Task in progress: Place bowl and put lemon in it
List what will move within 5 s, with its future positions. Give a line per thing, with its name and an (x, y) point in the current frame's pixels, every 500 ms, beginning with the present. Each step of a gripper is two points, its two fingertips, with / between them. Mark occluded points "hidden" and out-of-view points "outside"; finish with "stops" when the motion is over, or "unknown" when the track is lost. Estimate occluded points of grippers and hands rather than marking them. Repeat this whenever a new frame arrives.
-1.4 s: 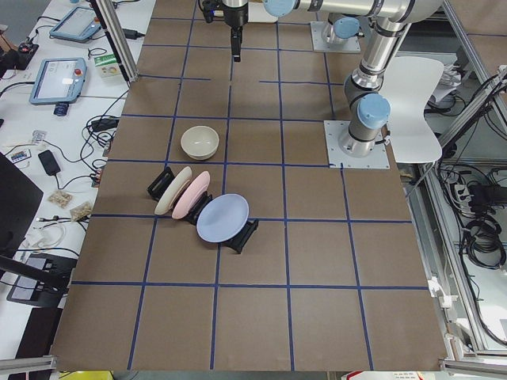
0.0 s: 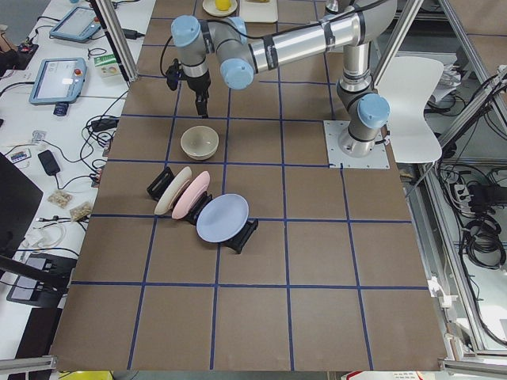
cream bowl: (200, 142) (200, 142) (200, 142) (200, 142) (201, 136) (208, 109) (214, 81) (219, 74) stops
yellow lemon: (223, 4) (223, 4) (223, 4) (223, 4) (223, 4) hidden hidden hidden (223, 21) (223, 29) hidden
left gripper: (204, 118)/(203, 112) (200, 140)/(199, 134) (196, 160)/(196, 153) (197, 159)/(197, 154) (200, 152)/(200, 149) (207, 124)/(206, 121) (214, 95)/(213, 92) (218, 86)/(217, 84) (222, 86)/(221, 83) (221, 85)/(220, 83) (215, 85)/(213, 81)
right gripper: outside outside outside outside (222, 8)/(223, 2) outside outside outside (219, 25)/(223, 18) (220, 37)/(224, 31) (221, 54)/(225, 47)

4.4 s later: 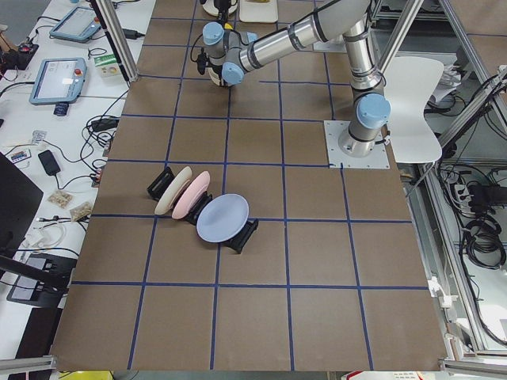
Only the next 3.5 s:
yellow lemon: (223, 29) hidden hidden hidden (223, 70) (224, 73) stops
left gripper: (223, 85)/(222, 83) (216, 85)/(215, 81) (215, 81)/(213, 76) (221, 69)/(220, 65) (225, 64)/(224, 59) stops
right gripper: (220, 32)/(224, 26) (221, 49)/(225, 43) (221, 63)/(225, 55) (220, 70)/(224, 62) (221, 68)/(224, 60) (221, 55)/(225, 48) (222, 48)/(225, 42) (222, 47)/(225, 41)

